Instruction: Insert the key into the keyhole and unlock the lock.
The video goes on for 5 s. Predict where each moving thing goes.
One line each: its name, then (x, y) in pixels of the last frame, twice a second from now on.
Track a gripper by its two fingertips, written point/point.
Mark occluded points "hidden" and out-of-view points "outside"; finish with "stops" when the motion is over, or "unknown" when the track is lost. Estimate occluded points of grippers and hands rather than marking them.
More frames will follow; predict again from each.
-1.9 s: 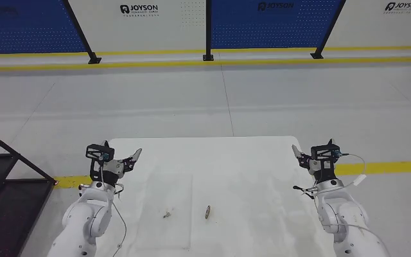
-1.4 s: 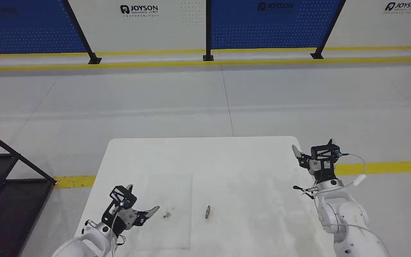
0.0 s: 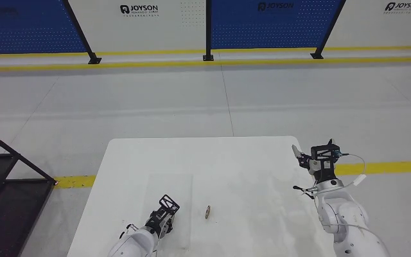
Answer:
brass padlock: (207, 212) (207, 212) (207, 212) (207, 212) (207, 212) (207, 212) (207, 212) (207, 212) (207, 212) (207, 211) (210, 203)
robot's left gripper: (165, 207)/(176, 217) (168, 208)/(173, 213) (170, 208)/(170, 208) (168, 204)/(168, 204) (164, 205)/(164, 205) stops
robot's right gripper: (289, 146)/(330, 141) (289, 146)/(330, 141) (289, 146)/(330, 141) (289, 146)/(330, 141) (287, 148)/(327, 142) (236, 199)/(264, 173) (204, 229)/(225, 196) (197, 224)/(216, 200) (199, 217)/(210, 204) (200, 214)/(209, 204) (205, 205)/(205, 204)

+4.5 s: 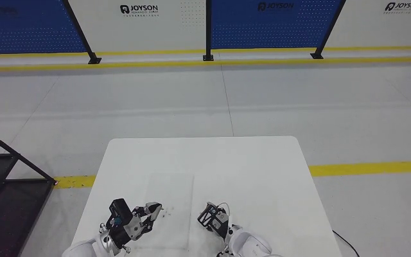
small silver key: (161, 208) (162, 206) (164, 204) (165, 204) (167, 199) (172, 192) (176, 185) (181, 182) (191, 181) (197, 180) (199, 178)
brass padlock: (207, 211) (210, 203) (211, 196) (213, 193) (213, 186) (212, 181) (211, 177) (213, 176) stops
robot's left gripper: (163, 204)/(163, 205) (163, 204)/(163, 205) (164, 199)/(165, 200) (162, 199)/(162, 199) (164, 194)/(164, 195) (168, 183)/(168, 183) (169, 181)/(169, 181) (172, 177)/(172, 177) (185, 177)/(185, 178) (190, 176)/(190, 176) (190, 174)/(190, 174)
robot's right gripper: (200, 214)/(209, 204) (205, 205)/(205, 204) (207, 193)/(207, 192) (209, 190)/(210, 190) (210, 184)/(210, 183) (209, 175)/(209, 175) (208, 174)/(208, 174) (214, 171)/(214, 170) stops

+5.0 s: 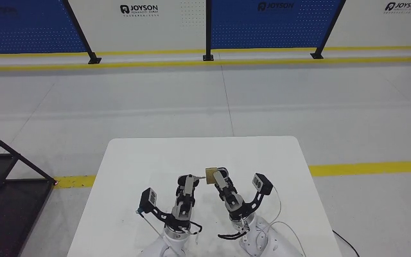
small silver key: (199, 178) (201, 178) (203, 178) (204, 178) (206, 178) (207, 177) (206, 179) (204, 181) stops
robot's left gripper: (190, 174)/(190, 174) (191, 174)/(192, 174) (193, 174)/(194, 174) (196, 175)/(196, 175) (194, 169)/(198, 185) (192, 174)/(195, 188) (196, 176)/(199, 188) (199, 179)/(200, 183) (199, 180)/(199, 180) stops

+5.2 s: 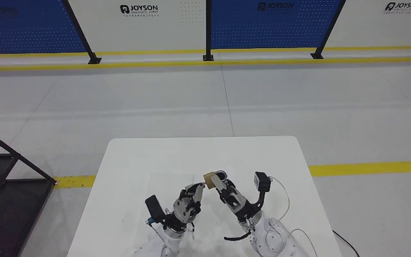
robot's left gripper: (201, 183)/(202, 183) (202, 185)/(202, 185) (200, 186)/(201, 186) (201, 187)/(201, 188) (188, 180)/(198, 196) (197, 183)/(204, 196) (202, 188)/(204, 191) (202, 188)/(202, 189) (199, 189)/(199, 189) stops
robot's right gripper: (211, 175)/(211, 174) (210, 176)/(210, 176) (211, 176)/(211, 175) (210, 176)/(210, 176) (212, 176)/(212, 175) (208, 178)/(208, 178) (209, 178)/(209, 178) (208, 179)/(208, 179) (208, 180)/(208, 180) (205, 185)/(205, 185) (205, 186)/(205, 185)

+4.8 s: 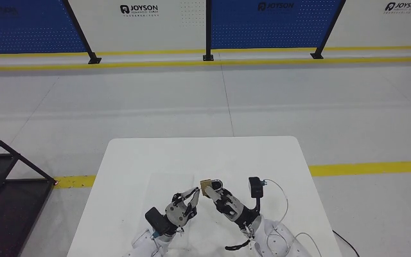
small silver key: (200, 188) (201, 187) (202, 189) (202, 191) (201, 193) (201, 193) (199, 194) (193, 194) (184, 202) (175, 214) (175, 215)
brass padlock: (210, 187) (211, 185) (211, 187) (211, 189) (211, 190) (211, 190) (209, 190) (202, 190) (191, 197) (180, 209) (180, 209)
robot's left gripper: (199, 188)/(200, 189) (190, 182)/(207, 201) (178, 177)/(204, 211) (193, 185)/(202, 197) (198, 189)/(203, 196) (201, 193)/(201, 194) (195, 187)/(205, 199) (159, 186)/(182, 222) (119, 187)/(143, 217) (111, 187)/(136, 216) (111, 187)/(136, 216)
robot's right gripper: (204, 187)/(204, 186) (206, 185)/(206, 184) (209, 185)/(209, 184) (206, 190)/(206, 190) (206, 190)/(206, 190) (206, 191)/(206, 191) (208, 188)/(208, 188) (207, 180)/(207, 180) (184, 199)/(184, 198) (175, 211)/(175, 211) (166, 222)/(189, 206)

